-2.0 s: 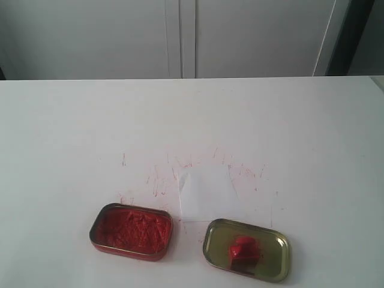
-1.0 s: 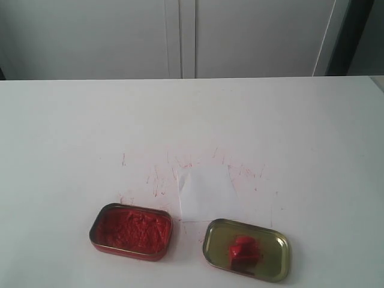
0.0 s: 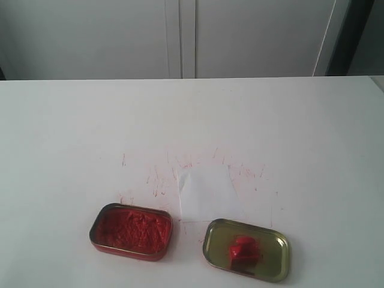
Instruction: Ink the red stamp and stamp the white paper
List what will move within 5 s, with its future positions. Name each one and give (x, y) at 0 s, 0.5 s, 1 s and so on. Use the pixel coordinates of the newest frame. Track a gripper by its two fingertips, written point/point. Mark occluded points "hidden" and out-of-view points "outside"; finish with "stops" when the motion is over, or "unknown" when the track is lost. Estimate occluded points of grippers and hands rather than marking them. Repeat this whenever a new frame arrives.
robot's right gripper: outside outside outside (321, 164)/(321, 164) (277, 210)/(277, 210) (244, 232)/(244, 232) (247, 252)/(244, 234) (246, 254)/(242, 232) (246, 266)/(242, 245) (243, 264)/(240, 245) (241, 257)/(240, 249)

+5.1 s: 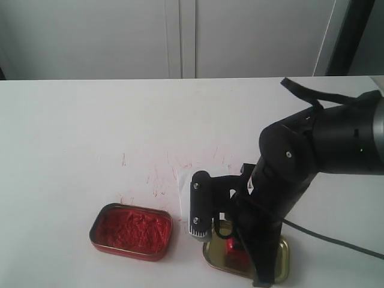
red stamp: (239, 244) (232, 216) hidden hidden hidden hidden hidden hidden hidden hidden hidden
robot's right gripper: (239, 252)/(238, 244) (232, 229)/(233, 221) (222, 215)/(224, 208) (170, 212)/(173, 205) (133, 223)/(137, 217) (143, 228)/(147, 221) (147, 236)/(151, 229) (143, 230)/(147, 223) (140, 220)/(144, 214) (138, 217)/(143, 211) (138, 217)/(143, 211)

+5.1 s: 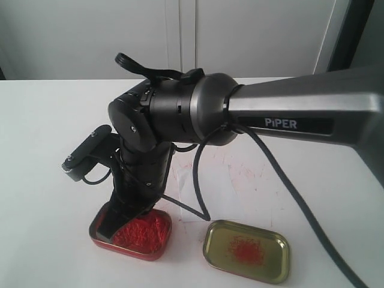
red stamp: hidden hidden hidden (204, 179) (207, 185) (210, 182) (207, 184) (207, 186) stops
robot's right gripper: (138, 217)/(143, 211) (141, 214)/(145, 208) (185, 177)/(190, 174) (202, 184)/(207, 181) (197, 187)/(202, 184) (204, 187)/(210, 186) (201, 183)/(206, 182) (202, 194)/(208, 193) (204, 199)/(209, 197) stops

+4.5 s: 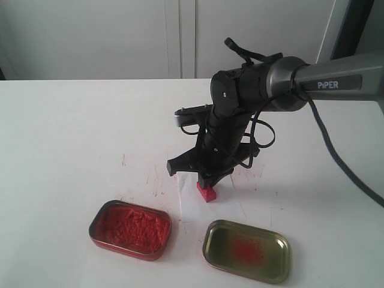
red stamp: (207, 188) (207, 188) (207, 188) (207, 185) (209, 183) (211, 191) (213, 189) (210, 183) (189, 178) (159, 173) (151, 180)
white paper: (208, 194) (208, 194) (208, 194) (209, 192) (211, 191) (214, 197) stops
robot's right gripper: (203, 199)/(209, 197) (204, 199)/(209, 197) (202, 192)/(208, 191) (204, 189)/(209, 187) (202, 180)/(208, 178) (203, 188)/(209, 186) (207, 190)/(212, 188) (207, 185)/(213, 184) (175, 171)/(181, 171) (147, 168)/(152, 170) (141, 177)/(146, 179)

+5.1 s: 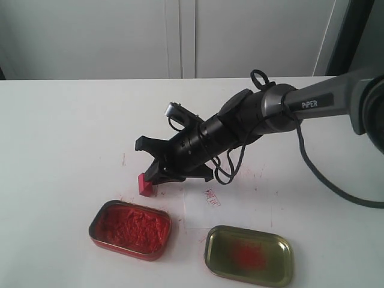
robot's right gripper: (141, 181)/(146, 183) (139, 180)/(150, 184) (138, 168)/(157, 178) (149, 158)/(163, 163) (167, 167)/(167, 167) (216, 191)/(216, 191) (243, 197)/(243, 197) (297, 190)/(297, 190) (312, 193)/(312, 193) (318, 200)/(319, 200) (340, 162)/(340, 162)

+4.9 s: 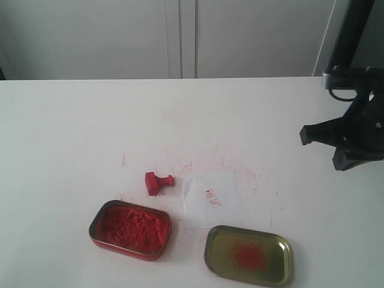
robot's right gripper: (334, 171)/(334, 171) (357, 148)/(357, 148) outside outside outside outside outside outside outside outside outside

